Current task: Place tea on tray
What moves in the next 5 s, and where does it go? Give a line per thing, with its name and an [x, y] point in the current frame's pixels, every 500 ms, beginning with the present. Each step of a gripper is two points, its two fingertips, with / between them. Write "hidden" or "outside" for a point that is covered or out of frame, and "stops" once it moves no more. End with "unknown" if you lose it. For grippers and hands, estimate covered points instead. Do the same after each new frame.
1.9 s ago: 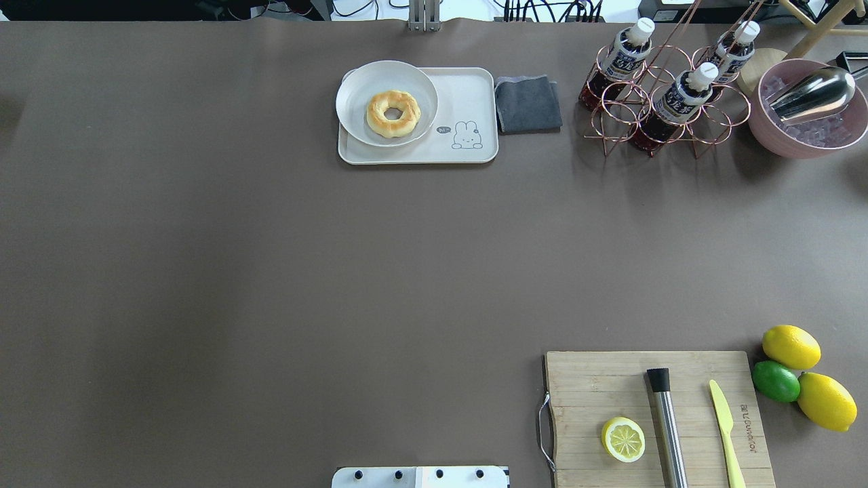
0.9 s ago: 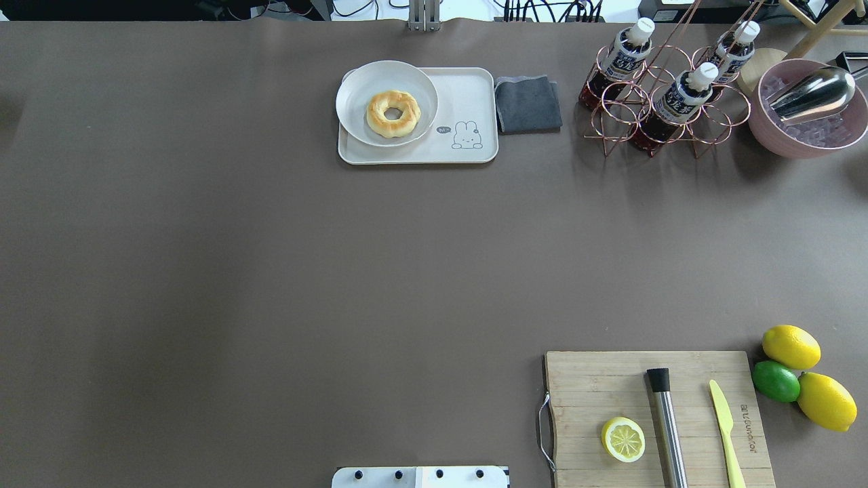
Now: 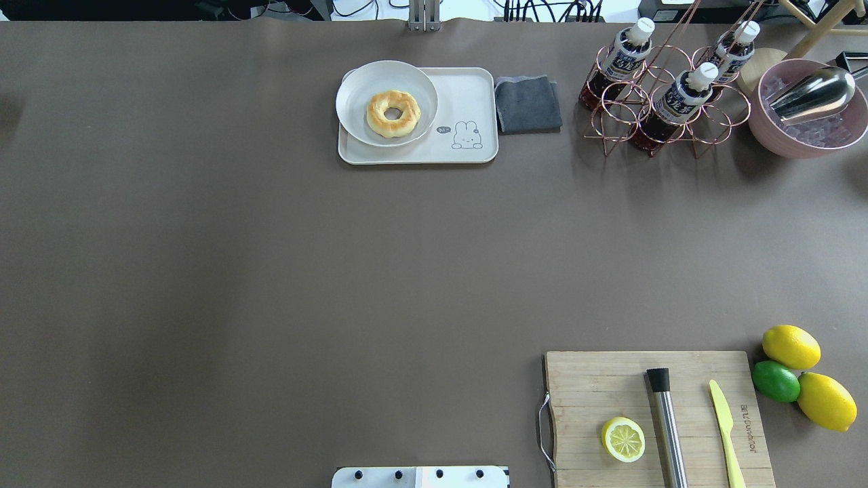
robot's right gripper: outside outside outside [746, 120]/[802, 117] [694, 106]/[747, 100] [694, 100]/[743, 93] [684, 89]/[726, 84] [681, 83]/[718, 79] [682, 81]/[716, 77] [685, 82]/[718, 78] [689, 81]/[718, 78]

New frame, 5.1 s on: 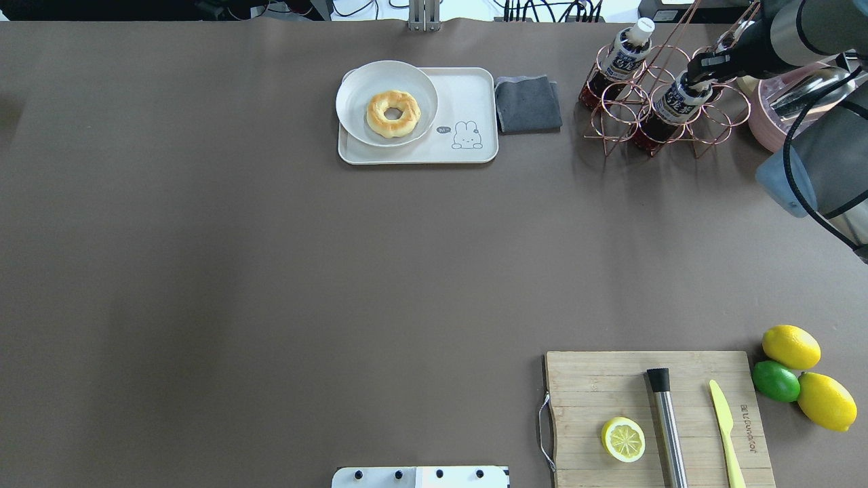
tea bottle with white cap: [674, 108] [675, 106] [675, 106] [685, 86] [690, 74] [681, 59] [607, 66] [513, 102] [428, 156] [396, 194] [387, 221]
robot's right gripper: [690, 80]/[719, 77] [693, 78]/[716, 76] [699, 68]/[718, 66] [710, 45]/[730, 44] [728, 22]/[748, 22] outside [592, 15]/[615, 17] [466, 78]/[490, 79] [389, 143]/[412, 143] [365, 190]/[388, 189] [361, 212]/[384, 211]

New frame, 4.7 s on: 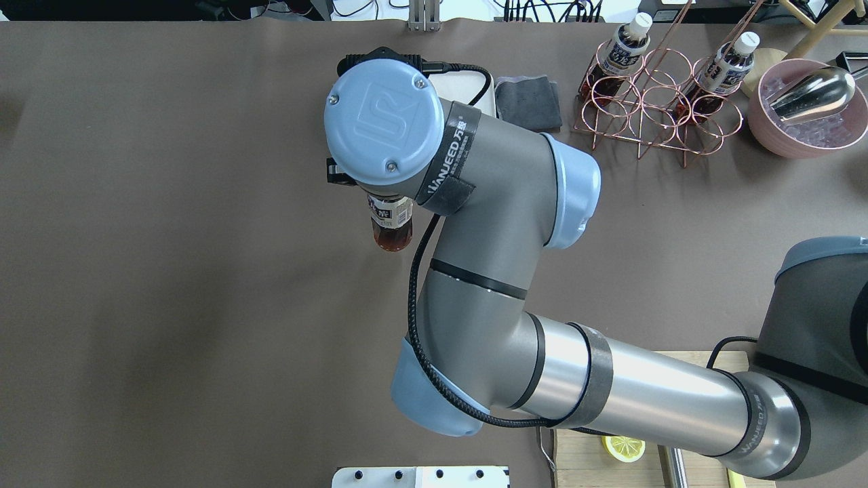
tea bottle with white cap: [389, 207] [385, 230] [381, 250] stops
robot's left gripper: outside outside outside outside outside [74, 103]/[119, 106] [230, 137]/[281, 137] [303, 164]/[362, 170] [340, 188]/[402, 202] [339, 198]/[399, 214] [341, 216]/[395, 232]
robot's right gripper: [362, 201]/[385, 200] [361, 217]/[383, 215] [362, 222]/[384, 221] [355, 217]/[392, 215] [360, 173]/[425, 172] [449, 125]/[512, 123] [599, 99]/[661, 96] [721, 116]/[781, 108] [826, 134]/outside [843, 141]/outside [851, 144]/outside

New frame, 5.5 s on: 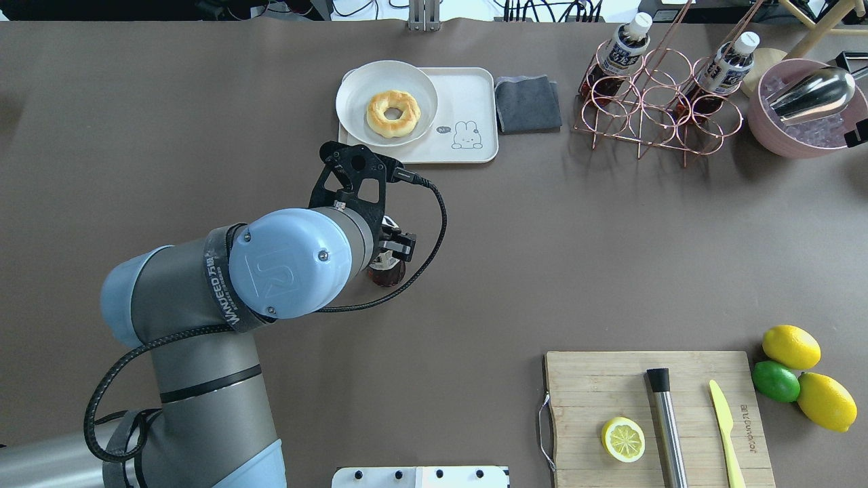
tea bottle with white cap: [382, 251] [382, 251] [382, 251] [382, 251] [382, 251] [387, 245] [392, 240] [418, 166] [449, 78] [455, 68] [460, 63]
robot's left gripper: [357, 225]/[396, 237] [361, 226]/[399, 237] [362, 226]/[398, 236] [362, 223]/[397, 233] [362, 220]/[395, 229] [366, 221]/[390, 228] [375, 198]/[397, 203] [400, 126]/[423, 130] [437, 34]/[459, 37] [453, 8]/[474, 10] [454, 22]/[473, 24]
robot's right gripper: [851, 141]/outside [850, 139]/outside [848, 136]/outside [848, 135]/outside [848, 135]/outside [848, 136]/outside [848, 136]/outside [851, 135]/outside [863, 133]/outside outside outside

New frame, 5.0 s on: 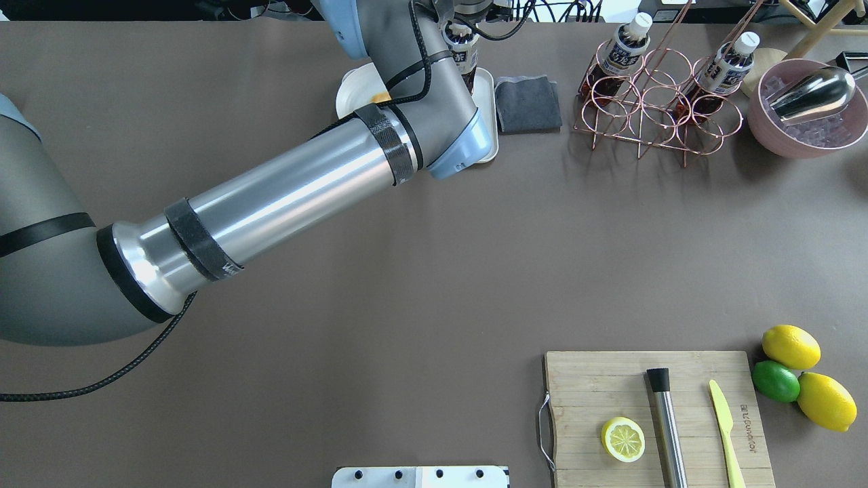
robot's left gripper: [453, 20]/[472, 22] [464, 41]/[483, 44] [463, 42]/[489, 46] [440, 2]/[498, 5] [311, 8]/[376, 12] [70, 37]/[133, 61] outside outside outside outside outside

